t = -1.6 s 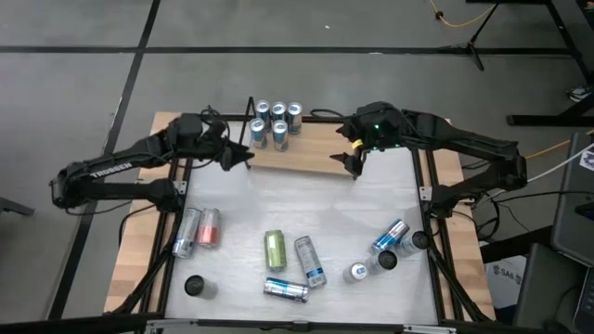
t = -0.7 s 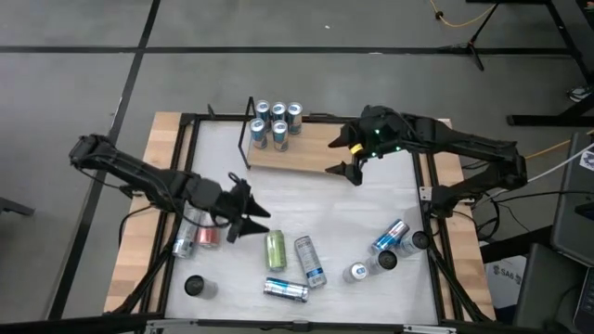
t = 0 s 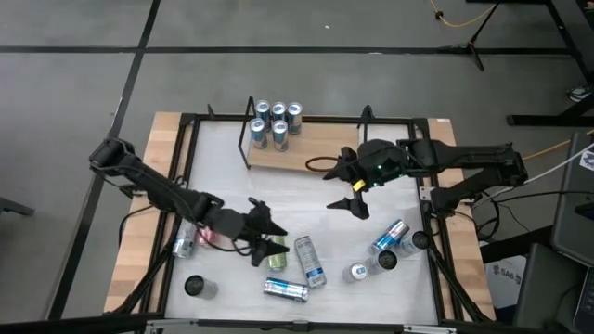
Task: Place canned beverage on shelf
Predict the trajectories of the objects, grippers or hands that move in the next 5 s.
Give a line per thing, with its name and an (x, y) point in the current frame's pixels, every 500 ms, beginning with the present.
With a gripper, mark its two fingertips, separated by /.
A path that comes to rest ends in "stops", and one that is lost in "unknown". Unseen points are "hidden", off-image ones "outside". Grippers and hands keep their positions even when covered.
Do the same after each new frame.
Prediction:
robot's left gripper: (288, 234)/(290, 249) (297, 242)/(308, 247) (300, 263)/(316, 259) (300, 263)/(316, 256) (302, 259)/(316, 251) (301, 253)/(316, 246) (304, 255)/(319, 248) (306, 250)/(320, 243) (310, 247)/(324, 241) (310, 243)/(325, 240) (310, 229)/(324, 230)
robot's right gripper: (326, 206)/(324, 180) (338, 209)/(335, 183) stops

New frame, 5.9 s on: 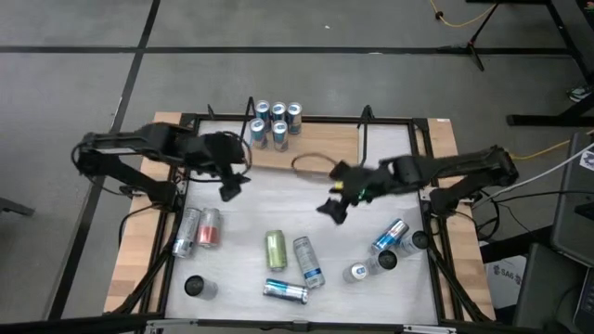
silver can with black end: (308, 263) (309, 262) (311, 262) (313, 261) (316, 260) (313, 258) (297, 232) (288, 215) (280, 200) (276, 196) (288, 184)
robot's left gripper: (245, 164)/(250, 180) (233, 157)/(237, 174) (234, 158)/(238, 174) (233, 158)/(238, 174) (233, 158)/(238, 174) (234, 158)/(238, 174) (231, 160)/(233, 177) (229, 170)/(222, 191) (251, 161)/(246, 185) (260, 164)/(255, 187) (242, 168)/(242, 187)
robot's right gripper: (317, 210)/(329, 194) (302, 251)/(314, 231) (302, 258)/(316, 240) (302, 260)/(317, 243) (303, 261)/(317, 246) (302, 258)/(312, 247) (284, 238)/(289, 222) (273, 223)/(262, 208) (277, 215)/(264, 201) (269, 208)/(261, 193) (282, 191)/(282, 174)

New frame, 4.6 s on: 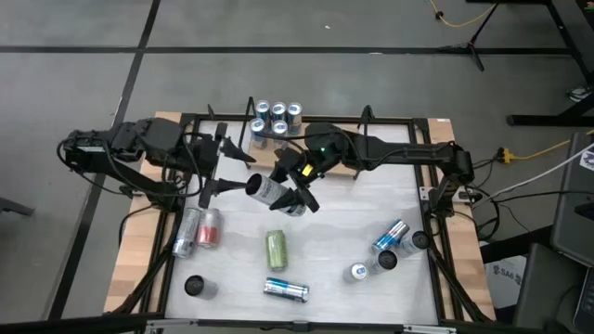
silver can with black end: (276, 195) (291, 181) (278, 189) (277, 195) (277, 199) (280, 201) stops
robot's left gripper: (256, 162)/(252, 184) (244, 173)/(245, 191) (249, 185)/(256, 198) (250, 177)/(260, 186) (255, 177)/(265, 185) (261, 188)/(270, 197) (263, 189)/(272, 199) (264, 190)/(273, 200) (261, 194)/(269, 204) (260, 206)/(268, 216) (263, 210)/(272, 219)
robot's right gripper: (269, 206)/(262, 191) (283, 193)/(283, 175) (270, 196)/(270, 180) (267, 202)/(269, 187) (267, 204)/(269, 188) (272, 208)/(274, 193) (273, 208)/(275, 193) (274, 212)/(275, 195) (273, 213)/(275, 191) (281, 214)/(281, 191) (283, 218)/(282, 196)

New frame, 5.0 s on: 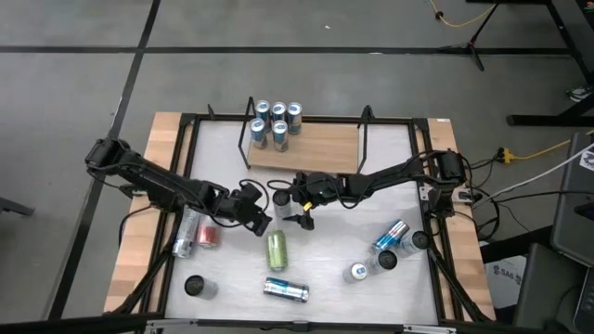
robot's left gripper: (263, 210)/(272, 219) (265, 207)/(275, 214) (258, 200)/(269, 208) (257, 203)/(267, 212) (264, 220)/(273, 228) (266, 211)/(276, 218) (265, 195)/(275, 204) (259, 202)/(268, 212) (265, 210)/(274, 218) (262, 199)/(272, 208) (256, 200)/(266, 209)
robot's right gripper: (283, 218)/(282, 196) (285, 225)/(281, 203) (288, 229)/(284, 207) (290, 228)/(286, 207) (292, 229)/(288, 207) (293, 230)/(288, 208) (295, 230)/(290, 209) (296, 216)/(293, 194) (295, 222)/(291, 199) (295, 233)/(289, 209) (296, 234)/(290, 211)

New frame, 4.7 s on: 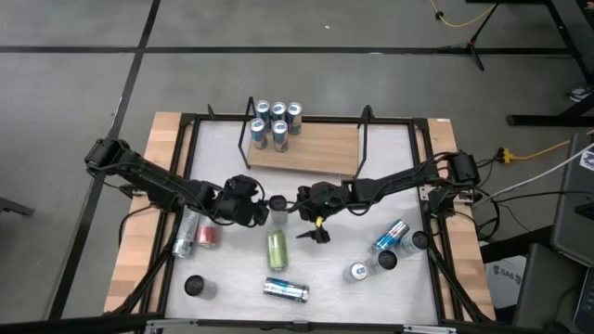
robot's left gripper: (260, 192)/(270, 201) (255, 211)/(264, 221) (257, 206)/(268, 215) (258, 198)/(269, 206) (258, 187)/(269, 195) (245, 179)/(257, 187) stops
robot's right gripper: (296, 236)/(289, 213) (296, 224)/(291, 200) (293, 223)/(288, 199) (294, 227)/(287, 203) (295, 229)/(288, 205) (292, 216)/(287, 189) (278, 217)/(271, 191) (277, 221)/(270, 197) (277, 222)/(270, 197) (278, 219)/(272, 198) (277, 216)/(273, 201)

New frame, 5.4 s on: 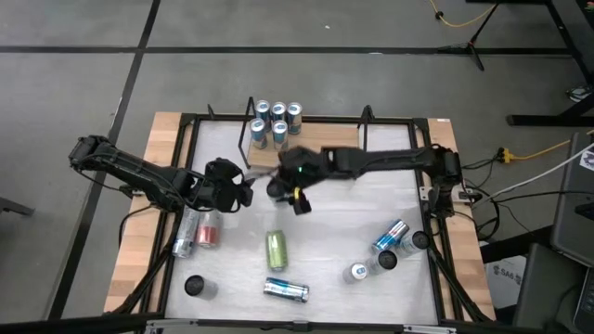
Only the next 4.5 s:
silver can with black end: (278, 197) (288, 152) (308, 126) (313, 116) stops
robot's left gripper: (243, 171)/(255, 179) (241, 163)/(254, 170) (238, 156)/(251, 163) (235, 150)/(249, 155) stops
robot's right gripper: (276, 199)/(272, 183) (285, 149)/(284, 131) (309, 123)/(310, 108) (311, 113)/(314, 101) (310, 116)/(313, 104) (309, 116)/(313, 104) (309, 116)/(313, 104) (309, 117)/(313, 104) (309, 121)/(314, 102) (308, 109)/(313, 90)

